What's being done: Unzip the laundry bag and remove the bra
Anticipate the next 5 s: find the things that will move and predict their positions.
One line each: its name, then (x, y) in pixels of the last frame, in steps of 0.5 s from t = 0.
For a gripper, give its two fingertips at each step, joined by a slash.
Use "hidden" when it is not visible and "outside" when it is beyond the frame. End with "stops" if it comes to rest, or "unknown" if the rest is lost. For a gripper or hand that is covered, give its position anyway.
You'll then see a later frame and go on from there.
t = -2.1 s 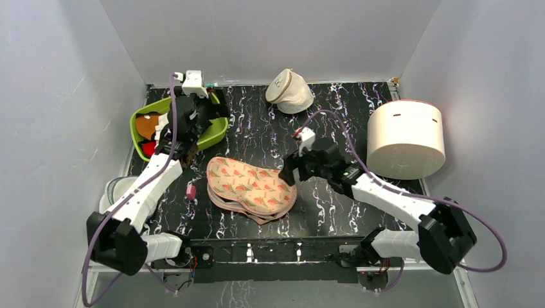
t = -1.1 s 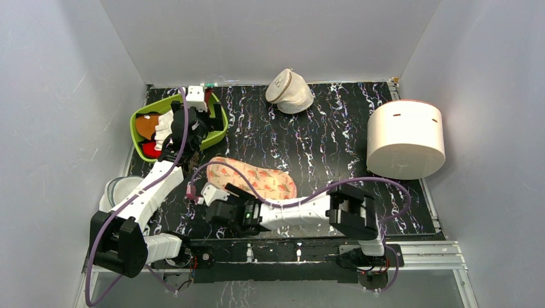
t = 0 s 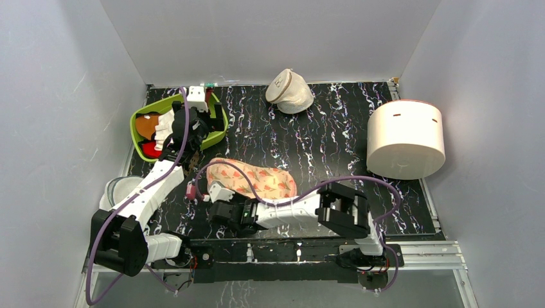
peach patterned laundry bag: (251, 189) (255, 187) (263, 182) (262, 182) (262, 182) (263, 181) (272, 174) (281, 165) (283, 163) stops
white bra with black straps: hidden hidden (259, 181) (259, 181) (259, 181) (259, 180) (266, 175) (272, 171) stops
robot's left gripper: (192, 110)/(218, 111) (193, 110)/(219, 111) (195, 110)/(220, 111) (195, 110)/(220, 111) (196, 110)/(221, 112) (196, 111)/(221, 112) (197, 111)/(222, 112) (201, 112)/(226, 113) (217, 118)/(239, 121) (247, 139)/(262, 139) (255, 137)/(273, 144)
robot's right gripper: (246, 199)/(246, 199) (261, 172)/(261, 172) (258, 179)/(260, 178) (258, 179)/(262, 177) (258, 179)/(263, 177) (270, 163)/(270, 163) (301, 147)/(302, 147) (322, 141)/(332, 142) (321, 136)/(338, 136) (309, 147)/(325, 146) (307, 150)/(322, 149)

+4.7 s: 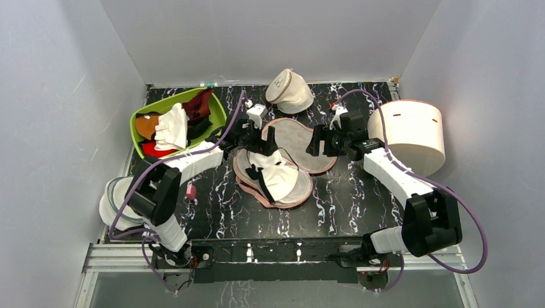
white bra with black straps: (272, 171) (272, 171) (272, 171) (274, 172) (276, 173) (277, 174) (279, 174) (277, 169) (272, 161) (254, 113) (236, 64)
robot's left gripper: (258, 139)/(276, 146) (253, 135)/(272, 144) (256, 136)/(272, 143) (259, 144)/(270, 147) (262, 143)/(270, 146) (268, 143)/(272, 144) (270, 148)/(271, 149) (266, 135)/(266, 135) (253, 117)/(253, 117) (230, 59)/(230, 59) outside
robot's right gripper: (307, 150)/(323, 149) (308, 150)/(324, 149) (309, 152)/(325, 151) (308, 153)/(325, 152) (308, 156)/(325, 155) (305, 157)/(322, 156) (304, 159)/(322, 158) (306, 162)/(324, 162) stops

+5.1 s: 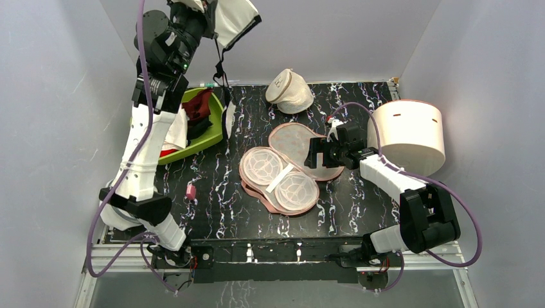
white bra with black straps: (232, 53) (205, 50) (192, 66) (187, 90) (187, 111) (187, 125) stops
robot's left gripper: outside outside (155, 8)/(155, 8) (152, 42)/(152, 42) (158, 84)/(158, 84) (166, 117)/(166, 117) (161, 116)/(166, 113) (144, 114)/(163, 103) (197, 107)/(217, 104) (248, 115)/(267, 125) (249, 117)/(267, 128)
robot's right gripper: (305, 163)/(325, 161) (305, 163)/(325, 162) (305, 164)/(324, 162) (305, 164)/(324, 162) (304, 164)/(324, 163) (304, 165)/(323, 164) (302, 166)/(321, 165) (304, 164)/(324, 163) (316, 157)/(339, 157) (329, 143)/(345, 144) (325, 140)/(339, 140)

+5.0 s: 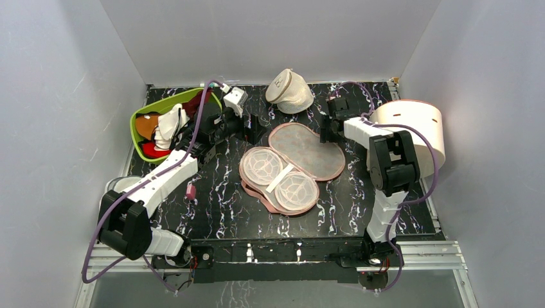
robot's left gripper: (249, 117)/(267, 128) (251, 120)/(268, 130) (252, 122)/(268, 131) (244, 120)/(262, 128) (224, 111)/(247, 117) (223, 111)/(246, 117) (223, 111)/(246, 117) (223, 112)/(246, 117) (224, 112)/(247, 117) (224, 113)/(248, 119) (198, 110)/(223, 112)
robot's right gripper: (325, 141)/(337, 141) (326, 140)/(326, 140) (331, 127)/(331, 127) (312, 128)/(312, 128) (290, 149)/(290, 149) (282, 180)/(282, 180) (282, 187)/(282, 187) (280, 194)/(289, 192) (276, 183)/(292, 180) (285, 162)/(306, 159) (342, 114)/(367, 115)

